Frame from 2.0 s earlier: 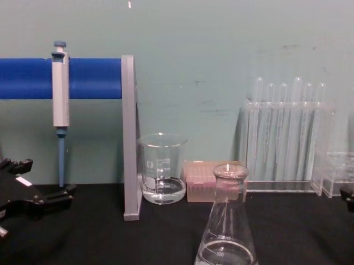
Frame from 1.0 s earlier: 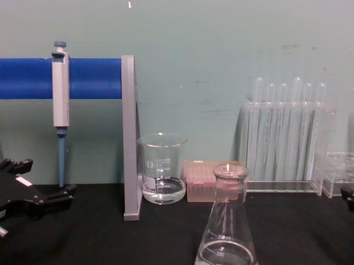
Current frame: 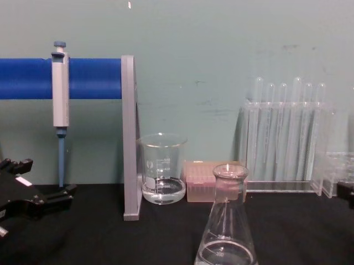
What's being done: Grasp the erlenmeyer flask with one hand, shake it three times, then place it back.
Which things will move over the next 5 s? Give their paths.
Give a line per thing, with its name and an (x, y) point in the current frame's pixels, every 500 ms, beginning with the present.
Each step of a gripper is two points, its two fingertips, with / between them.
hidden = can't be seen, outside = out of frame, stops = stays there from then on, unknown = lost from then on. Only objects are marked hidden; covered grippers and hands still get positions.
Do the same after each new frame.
robot's right gripper: (340, 187)/outside (298, 204)/(329, 179) (267, 215)/(294, 188) (241, 211)/(266, 185) (219, 204)/(244, 181) (211, 199)/(237, 178) (208, 197)/(234, 178) (207, 197)/(233, 177) (208, 196)/(232, 178) (213, 191)/(226, 181) (214, 191)/(226, 182)

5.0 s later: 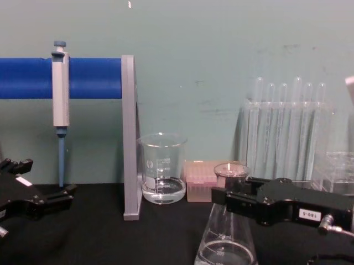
glass Erlenmeyer flask: (228, 230) (236, 221) (274, 173) (315, 148) (301, 147) (297, 149) (297, 151) (298, 153) (328, 155) (309, 160) (251, 169)
robot's right gripper: (214, 191)/(226, 182) (224, 180)/(237, 173) (263, 130)/(279, 128) (314, 103)/(333, 101) (302, 105)/(320, 103) (232, 118)/(248, 113) (213, 119)/(229, 113) (272, 112)/(289, 109) (336, 115)/outside (307, 117)/(326, 113) (227, 127)/(243, 121)

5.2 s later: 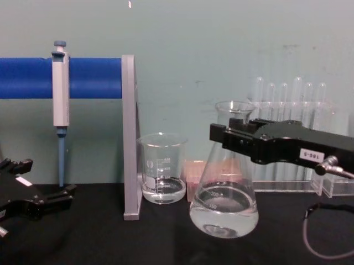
glass Erlenmeyer flask: (228, 173) (246, 168) (319, 163) (292, 168) (266, 173) (238, 179) (231, 182) (228, 189) (229, 205) (229, 219) (227, 225)
robot's right gripper: (215, 129)/(231, 122) (233, 125)/(250, 120) (310, 122)/(329, 118) (329, 127)/(348, 123) (264, 131)/(281, 126) (225, 137)/(240, 131) (218, 139)/(233, 133) (215, 144)/(230, 138) (215, 164)/(229, 157) (214, 178)/(228, 171) (211, 184)/(225, 176)

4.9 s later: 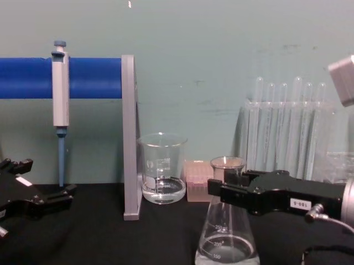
robot's right gripper: (211, 182)/(225, 174) (211, 188)/(225, 180) (211, 189)/(225, 181) (212, 190)/(225, 182) (205, 195)/(232, 179) (203, 196)/(234, 178) (208, 199)/(237, 180) (235, 213)/(261, 193) (282, 214)/(311, 197) (296, 171)/(335, 157) (292, 181)/(332, 171)

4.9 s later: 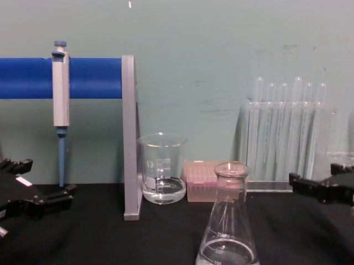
robot's right gripper: (293, 176)/(333, 166) (287, 193)/(327, 183) stops

